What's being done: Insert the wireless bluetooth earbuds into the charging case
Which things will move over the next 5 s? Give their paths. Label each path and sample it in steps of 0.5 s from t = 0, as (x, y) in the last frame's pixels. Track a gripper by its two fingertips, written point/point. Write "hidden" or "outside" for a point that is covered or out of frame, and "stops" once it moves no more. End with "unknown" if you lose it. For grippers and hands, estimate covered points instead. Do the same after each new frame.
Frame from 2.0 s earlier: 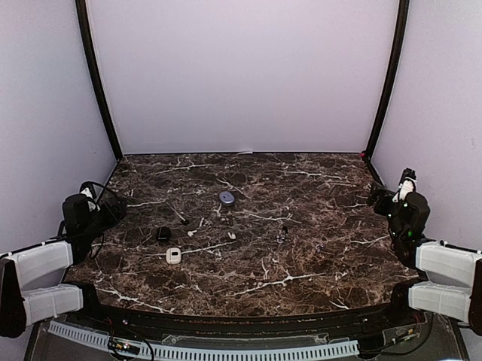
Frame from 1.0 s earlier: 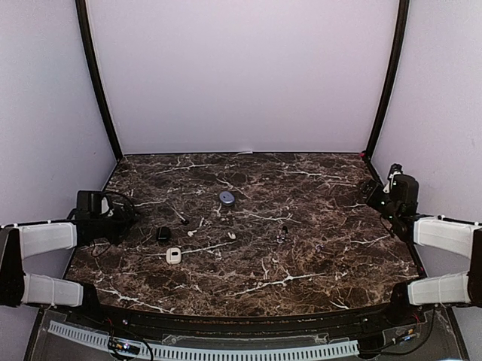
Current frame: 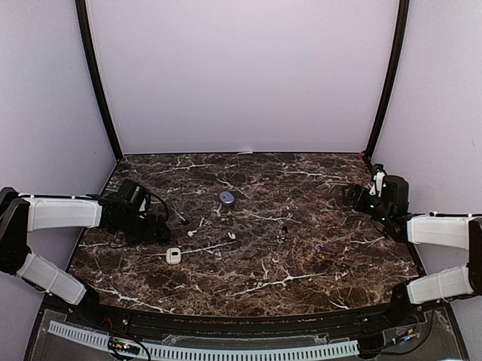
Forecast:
black charging case: (163, 234) (163, 234) (163, 234) (163, 234) (185, 232) (227, 243) (242, 254) (246, 261) stops
robot's left gripper: (144, 238)/(168, 233) (148, 240)/(171, 237) (154, 237)/(171, 236) (152, 236)/(166, 237) (167, 223)/(181, 225) (218, 237)/(228, 246) (234, 251)/(243, 261) (236, 255)/(245, 267) (233, 249)/(247, 271) (224, 235)/(239, 256) (230, 260)/(241, 276)
robot's right gripper: (343, 188)/(364, 195) (342, 188)/(364, 194) (343, 187)/(364, 194) (343, 188)/(365, 194) (343, 187)/(365, 194) (341, 182)/(363, 188) (334, 186)/(354, 190) (330, 191)/(350, 195) (329, 191)/(348, 195) (322, 193)/(341, 196) (310, 192)/(328, 192)

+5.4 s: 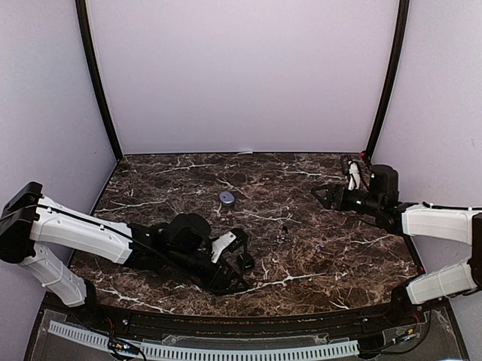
robot's left gripper: (236, 276)/(247, 288) (241, 284)/(249, 289) (245, 275)/(252, 279) (257, 263)/(265, 266) (259, 241)/(266, 244) (229, 217)/(237, 218) (223, 214)/(231, 216) (223, 217)/(232, 219) (224, 220)/(234, 222) (231, 224)/(239, 226) (225, 225)/(233, 227)
robot's right gripper: (312, 191)/(327, 190) (297, 206)/(309, 202) (294, 209)/(306, 204) (296, 209)/(309, 204) (294, 216)/(308, 209) (284, 231)/(298, 222) (272, 250)/(287, 240) (269, 258)/(284, 246) (267, 263)/(282, 251) (254, 268)/(268, 253) (245, 267)/(261, 251)

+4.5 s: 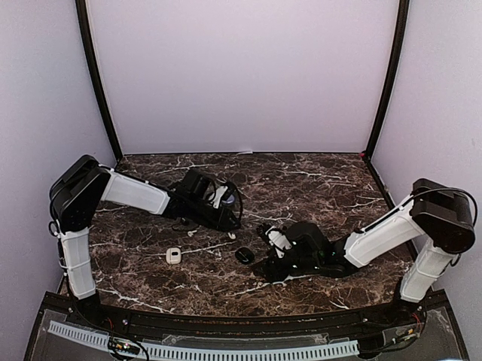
robot's left gripper: (231, 225)/(239, 226) (224, 225)/(232, 227) (220, 220)/(228, 223) (221, 222)/(229, 224) (233, 238)/(240, 242) (230, 242)/(237, 245) (226, 241)/(226, 241) (234, 246)/(234, 246) (240, 250)/(240, 250) (244, 256)/(244, 256) (244, 263)/(244, 263)
robot's right gripper: (252, 268)/(267, 253) (244, 266)/(261, 250) (249, 261)/(266, 245) (263, 252)/(281, 239) (265, 253)/(279, 243) (268, 256)/(279, 248) (267, 259)/(278, 251) (265, 259)/(276, 251) (265, 259)/(276, 251) (273, 252)/(285, 243) (277, 249)/(294, 237)

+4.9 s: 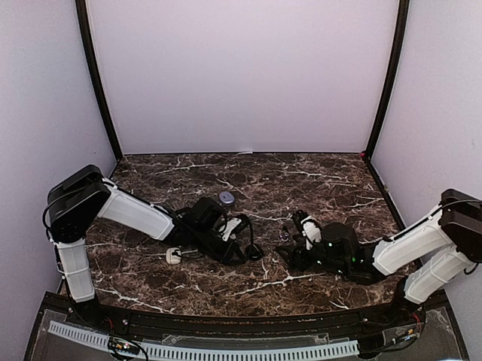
robot's left gripper: (243, 261)/(243, 261) (243, 268)/(243, 268) (236, 263)/(241, 265) (225, 251)/(243, 268) (230, 248)/(246, 269) (241, 244)/(255, 264) (246, 245)/(257, 261) (249, 246)/(258, 260) (245, 250)/(249, 259) (249, 254)/(249, 261) (250, 254)/(248, 260)
robot's right gripper: (277, 248)/(294, 236) (272, 257)/(285, 242) (265, 260)/(276, 245) (276, 250)/(287, 239) (281, 246)/(291, 236) (282, 247)/(292, 237) (282, 247)/(292, 237) (283, 247)/(292, 236) (279, 243)/(286, 228) (270, 256)/(270, 232) (264, 265)/(261, 244)

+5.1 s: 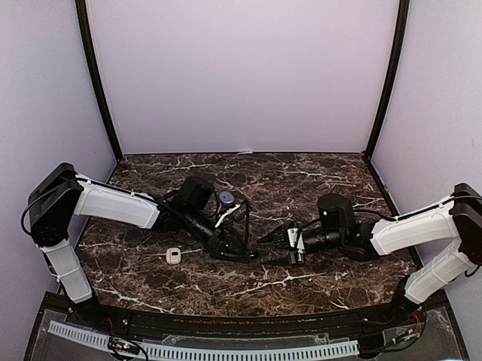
black charging case: (251, 254) (251, 254) (250, 254) (251, 254) (251, 254) (251, 255) (251, 256) (252, 256) (254, 254) (253, 258) (255, 264)
robot's left gripper: (250, 255)/(248, 260) (250, 255)/(248, 261) (249, 256)/(247, 261) (249, 256)/(247, 260) (249, 255)/(247, 260) (249, 256)/(247, 261) (249, 252)/(247, 261) (238, 225)/(241, 244) (217, 211)/(229, 230) (219, 228)/(229, 246) (226, 241)/(231, 255)
robot's right gripper: (261, 264)/(258, 243) (256, 263)/(252, 246) (254, 260)/(252, 251) (254, 262)/(251, 249) (253, 263)/(250, 249) (249, 263)/(246, 251) (249, 262)/(247, 252) (254, 263)/(253, 254) (255, 259)/(255, 252) (253, 262)/(254, 256) (254, 267)/(256, 262)

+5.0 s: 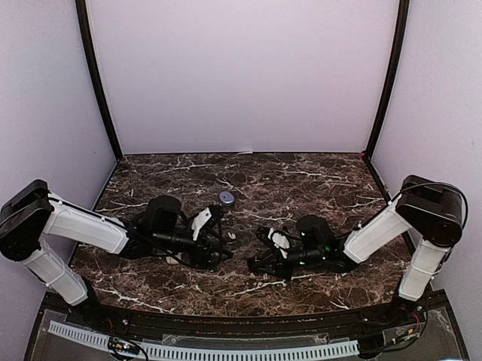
black charging case: (255, 264) (255, 264) (257, 267) (257, 268) (257, 269) (257, 269) (254, 267) (248, 254) (246, 249) stops
robot's left gripper: (226, 242)/(231, 256) (236, 256)/(240, 273) (238, 256)/(243, 274) (246, 260)/(248, 273) (251, 262)/(252, 271) (251, 265)/(252, 270) (244, 262)/(245, 267) (239, 247)/(239, 252) stops
robot's right gripper: (255, 268)/(257, 262) (254, 268)/(256, 262) (256, 272)/(258, 265) (256, 273)/(258, 266) (257, 273)/(258, 267) (258, 277)/(260, 268) (261, 277)/(264, 260) (261, 264)/(263, 245) (255, 262)/(256, 242) (250, 259)/(251, 240) (250, 262)/(251, 245)

